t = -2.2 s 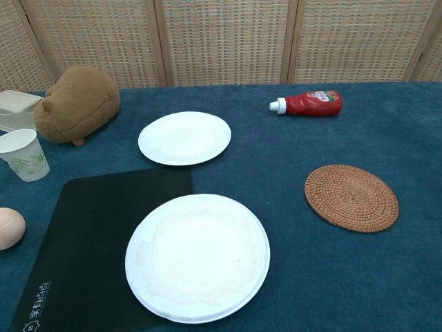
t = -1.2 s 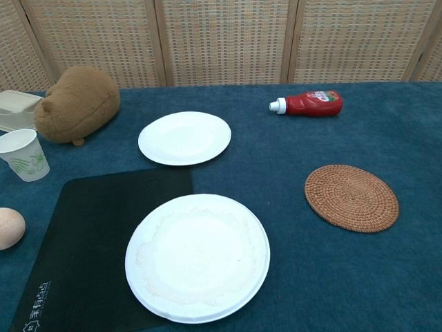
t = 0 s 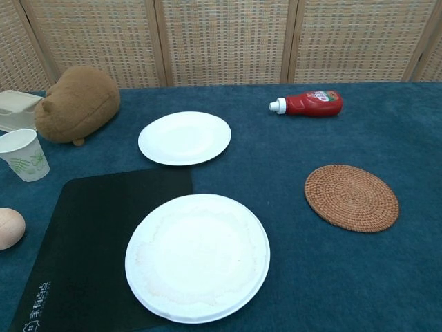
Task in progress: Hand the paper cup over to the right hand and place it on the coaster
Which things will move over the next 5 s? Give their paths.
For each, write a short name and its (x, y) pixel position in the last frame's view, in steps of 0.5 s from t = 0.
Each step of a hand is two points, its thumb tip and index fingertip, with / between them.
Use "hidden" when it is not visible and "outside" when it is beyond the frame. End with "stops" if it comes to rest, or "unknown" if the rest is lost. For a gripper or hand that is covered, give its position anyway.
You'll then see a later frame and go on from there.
white paper cup with leaf print: (24, 155) (24, 155) (23, 155) (21, 157) (16, 158) (29, 139) (82, 118) (138, 125) (169, 147) (169, 159) (168, 170)
left robot hand: outside (0, 159)/(35, 107) (0, 167)/(44, 126) (1, 168)/(36, 142) (3, 167)/(32, 149) (16, 148)/(45, 128) (70, 127)/(100, 106) (125, 135)/(156, 114) (158, 158)/(189, 135) (154, 171)/(189, 141) (154, 183)/(189, 139)

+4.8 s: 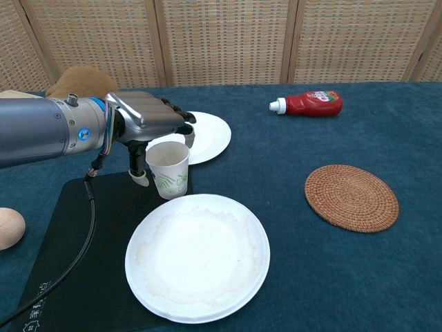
left robot hand: (147, 185)/(189, 147) (169, 179)/(190, 122) (93, 136)/(132, 63) (3, 129)/(37, 36) outside outside outside outside outside outside outside
right robot hand: outside outside outside outside outside outside (254, 149)/(212, 57) (221, 168)/(183, 87) (182, 189)/(150, 118) (171, 193)/(142, 130) (171, 192)/(146, 142)

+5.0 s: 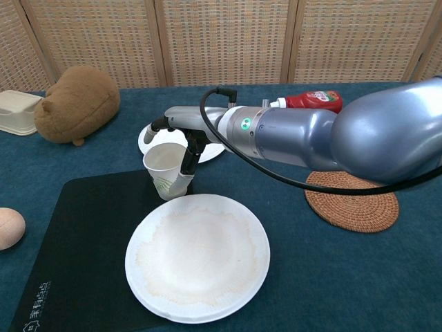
white paper cup with leaf print: (167, 171) (168, 171) (175, 175) (179, 170) (195, 157) (247, 139) (333, 141) (361, 161) (364, 172) (367, 170) (369, 172)
large stained white paper plate: (198, 258) (198, 258) (201, 264) (202, 265) stops
right robot hand: (171, 192)/(146, 142) (173, 195)/(151, 149) (174, 194)/(158, 157) (181, 178)/(166, 148) (196, 165)/(183, 134) (249, 147)/(235, 116) (339, 153)/(323, 121) (368, 173)/(349, 142) (370, 185)/(351, 154) (376, 186)/(343, 135) (405, 170)/(368, 98)

